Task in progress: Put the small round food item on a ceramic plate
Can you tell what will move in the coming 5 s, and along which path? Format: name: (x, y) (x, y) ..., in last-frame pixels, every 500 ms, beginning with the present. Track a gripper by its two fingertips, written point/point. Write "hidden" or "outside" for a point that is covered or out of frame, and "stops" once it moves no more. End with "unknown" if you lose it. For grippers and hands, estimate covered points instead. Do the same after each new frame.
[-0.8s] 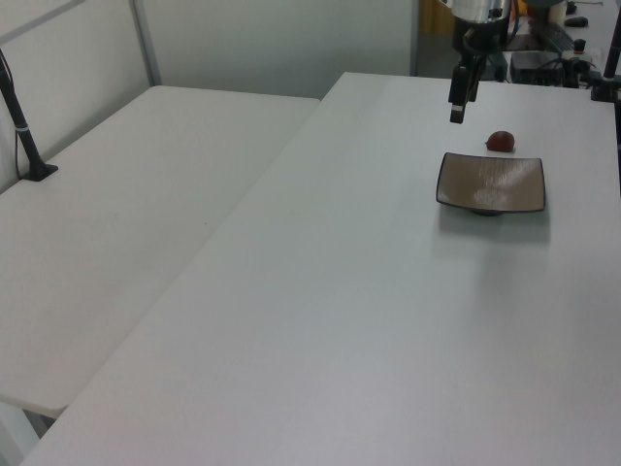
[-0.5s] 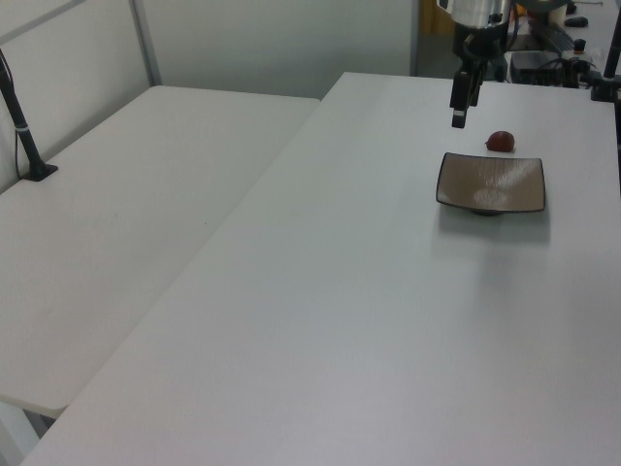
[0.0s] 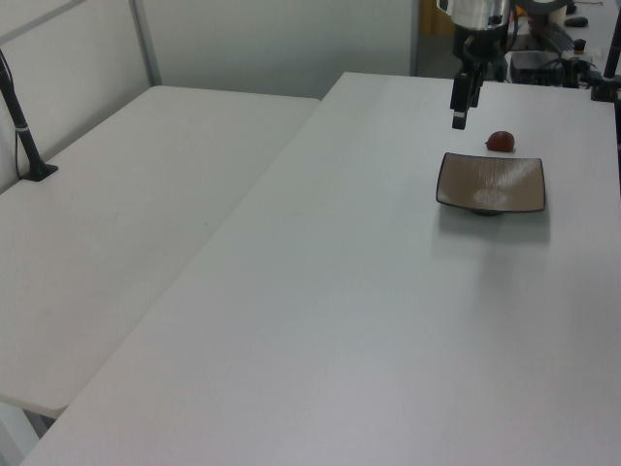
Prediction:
small round reddish-brown food item: (501, 142) (501, 142) (501, 142) (501, 142) (501, 142) (500, 140) (498, 125) (494, 118) (492, 154) (492, 184) (493, 189)
gripper: (469, 107)/(457, 127) (486, 93)/(475, 116) (505, 74)/(494, 95) (510, 95)/(498, 116) (508, 120)/(499, 144) (505, 138)/(502, 148) (498, 126)/(497, 129) (497, 117)/(496, 120) (490, 152)/(490, 156) (494, 181)/(495, 194) (485, 159)/(486, 180)

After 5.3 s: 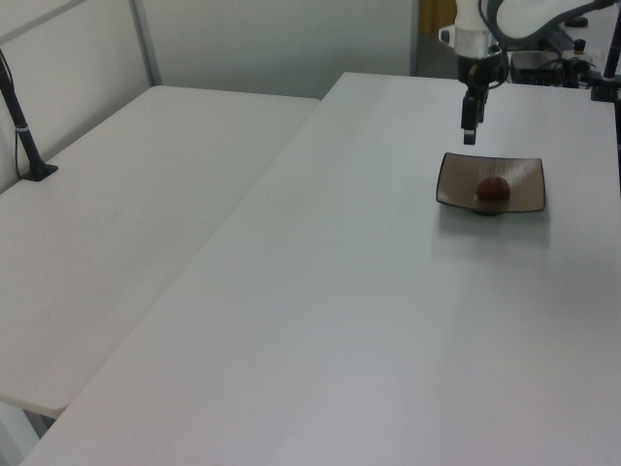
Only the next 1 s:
gripper: (476, 124)/(469, 145) (461, 107)/(446, 127) (467, 93)/(456, 114)

